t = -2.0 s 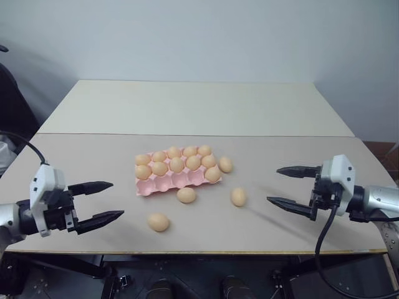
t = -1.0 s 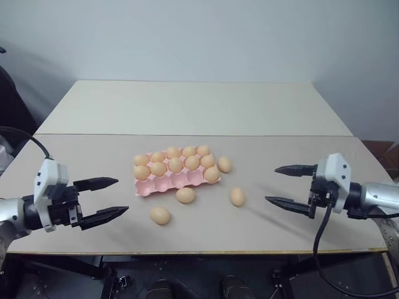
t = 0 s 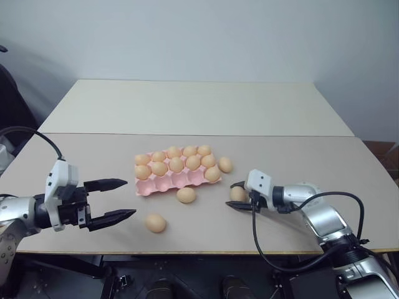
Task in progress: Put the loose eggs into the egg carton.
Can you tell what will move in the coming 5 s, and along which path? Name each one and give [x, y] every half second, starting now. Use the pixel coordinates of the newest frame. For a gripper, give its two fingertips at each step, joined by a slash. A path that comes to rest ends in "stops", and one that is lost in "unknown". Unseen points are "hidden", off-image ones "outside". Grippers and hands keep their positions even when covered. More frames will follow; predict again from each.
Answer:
brown egg: [238, 195] [207, 168] [192, 172] [194, 176] [192, 176] [192, 176] [190, 176] [186, 176] stops
brown egg: [226, 164] [222, 164] hidden [223, 164] [221, 164] [221, 164] [219, 164] [215, 163] stops
brown egg: [155, 223] [154, 223] [153, 223] [153, 224] [152, 225] [152, 225] [150, 226] [147, 227] stops
brown egg: [186, 195] [183, 196] [183, 196] [183, 196] [182, 196] [182, 196] [180, 196] [176, 196] stops
left gripper: [128, 183]/[137, 211] [128, 183]/[137, 211] [125, 182]/[135, 210] [119, 177]/[129, 204] [114, 176]/[124, 201] [116, 174]/[125, 201] [118, 174]/[127, 201] stops
right gripper: [230, 187]/[225, 203] [200, 158]/[194, 176] [202, 161]/[195, 180] [244, 162]/[234, 187] [277, 171]/[267, 196] [257, 163]/[249, 187] [234, 156]/[227, 178] [219, 153]/[212, 172] [220, 163]/[216, 170] [222, 160]/[217, 178] [217, 152]/[210, 172]

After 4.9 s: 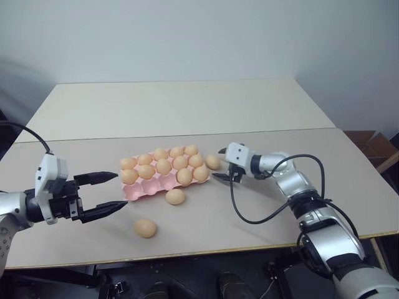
brown egg: [184, 176] [184, 176] [184, 176] [184, 176] [185, 177] [186, 177] [189, 177] [191, 177] [193, 176] stops
brown egg: [213, 162] [213, 162] [215, 156] [185, 155] [178, 166] [171, 177] [172, 179] [174, 179] [176, 178] stops
brown egg: [145, 228] [145, 228] [145, 228] [145, 228] [146, 228] [147, 227] [149, 226] [150, 226] [152, 225] stops
brown egg: [175, 197] [175, 197] [175, 197] [175, 197] [176, 197] [177, 196] [179, 196] [181, 196] [183, 196] stops
left gripper: [118, 175]/[128, 202] [118, 176]/[128, 203] [116, 175]/[126, 202] [117, 173]/[127, 201] [116, 174]/[127, 201] [116, 175]/[127, 202] [119, 179]/[129, 206] [126, 184]/[133, 213] [133, 190]/[138, 219] [152, 204]/[153, 230] [165, 216]/[164, 234]
right gripper: [218, 152]/[211, 174] [211, 153]/[206, 166] [213, 150]/[209, 159] [181, 148]/[178, 161] [178, 150]/[174, 169] [176, 151]/[170, 178] [202, 153]/[196, 182] [228, 162]/[223, 191] [254, 171]/[251, 201] [256, 174]/[254, 204] [253, 176]/[252, 207]

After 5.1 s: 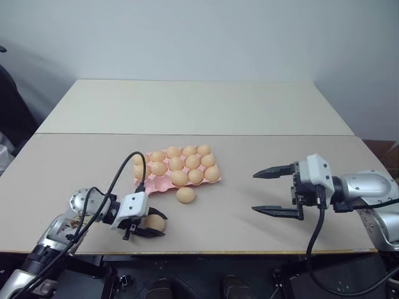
brown egg: [155, 224] [142, 184] [158, 175] [161, 183] [162, 183] [164, 182] hidden hidden hidden hidden hidden
left gripper: [168, 219]/[166, 235] [153, 176]/[157, 190] [166, 164]/[173, 179] [156, 159]/[166, 182] [108, 179]/[117, 204] [130, 176]/[137, 204] [168, 183]/[170, 211] [190, 187]/[188, 215] [197, 188]/[195, 216] [196, 189]/[193, 217] [193, 192]/[191, 212]
right gripper: [252, 176]/[251, 207] [252, 174]/[250, 205] [248, 171]/[246, 202] [247, 171]/[244, 202] [251, 171]/[248, 201] [251, 172]/[248, 202] [252, 172]/[249, 203] [253, 174]/[250, 205] [252, 173]/[250, 205] [252, 171]/[249, 203] [251, 169]/[248, 202]

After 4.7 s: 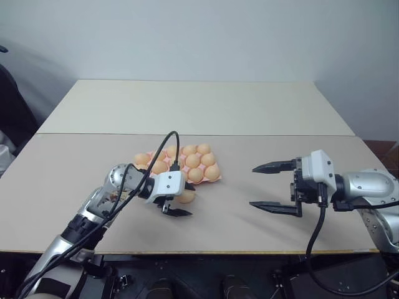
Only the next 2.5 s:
brown egg: [185, 196] [181, 198] [180, 194] [169, 177] [143, 181] [144, 184]
left gripper: [196, 190]/[193, 214] [192, 194]/[190, 211] [191, 190]/[190, 203] [179, 170]/[181, 183] [151, 171]/[156, 185] [148, 166]/[157, 188]

